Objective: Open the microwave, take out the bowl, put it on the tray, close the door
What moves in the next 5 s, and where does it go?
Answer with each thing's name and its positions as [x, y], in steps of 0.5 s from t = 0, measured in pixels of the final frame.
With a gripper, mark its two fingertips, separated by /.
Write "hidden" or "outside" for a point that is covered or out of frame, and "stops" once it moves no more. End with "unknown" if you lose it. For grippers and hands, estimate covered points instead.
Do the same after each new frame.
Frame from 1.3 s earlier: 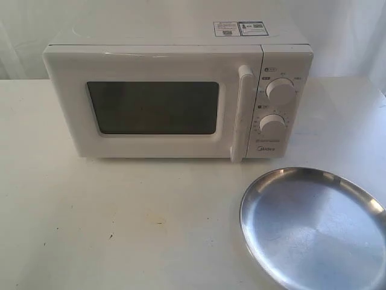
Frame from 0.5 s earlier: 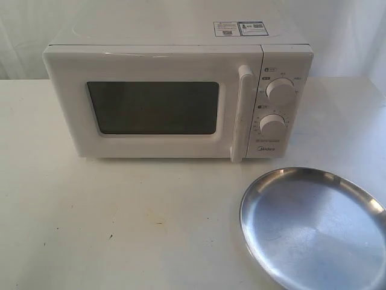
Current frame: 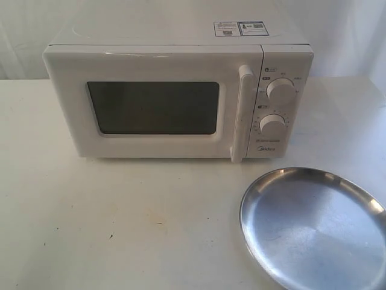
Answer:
robot's right gripper: outside outside [323, 84]/[323, 84] [284, 125]/[284, 125] [277, 123]/[277, 123] [271, 104]/[271, 104] [257, 111]/[266, 103] [246, 111]/[266, 92] [236, 115]/[253, 97] [235, 119]/[241, 112] [235, 124]/[240, 116]

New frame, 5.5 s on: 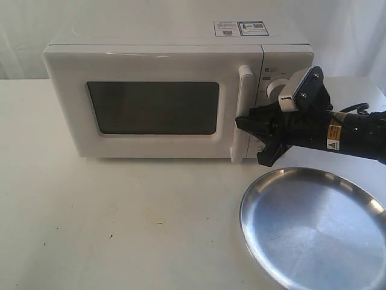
white microwave door: [153, 102] [153, 102] [153, 102] [150, 118] [148, 130] [147, 132] [147, 133] [142, 139] [139, 144] [129, 152] [117, 161]
robot's right gripper: [235, 125]/[241, 117] [232, 126]/[237, 118] [230, 125]/[235, 117] [234, 129]/[240, 121] [207, 183]/[209, 171] [204, 182]/[212, 151] [203, 190]/[212, 153] [236, 183]/[236, 181] [263, 112]/[263, 112] [207, 163]/[207, 163] [202, 138]/[202, 138]

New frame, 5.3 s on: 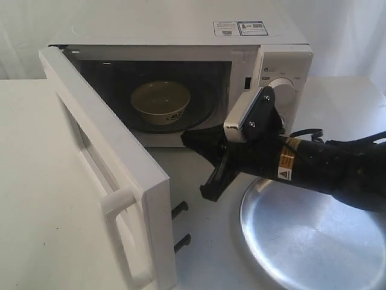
cream ceramic bowl: [160, 103] [160, 103] [160, 103] [162, 102] [170, 95] [177, 92] [205, 115] [270, 172] [327, 218] [316, 218] [312, 219]
robot's right gripper: [184, 133]/[184, 133] [187, 115]/[195, 103] [158, 130]/[168, 103] [157, 125]/[163, 100] [156, 123]/[162, 101] [162, 114]/[164, 112] [174, 123]/[176, 120] [268, 201]/[271, 199] [293, 227]/[296, 225] [285, 225]/[287, 223] [245, 217]/[268, 199]

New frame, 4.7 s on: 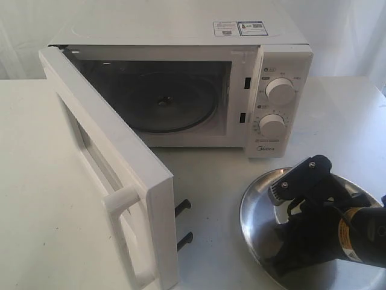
white microwave door: [112, 166] [112, 166] [112, 166] [112, 166] [125, 154] [148, 112] [153, 102] stops
robot's right gripper: [276, 228]/[289, 218] [236, 174]/[241, 169] [167, 195]/[167, 195] [130, 186]/[130, 186] [130, 209]/[130, 209] [335, 85]/[335, 85] [320, 65]/[320, 65] outside outside outside outside

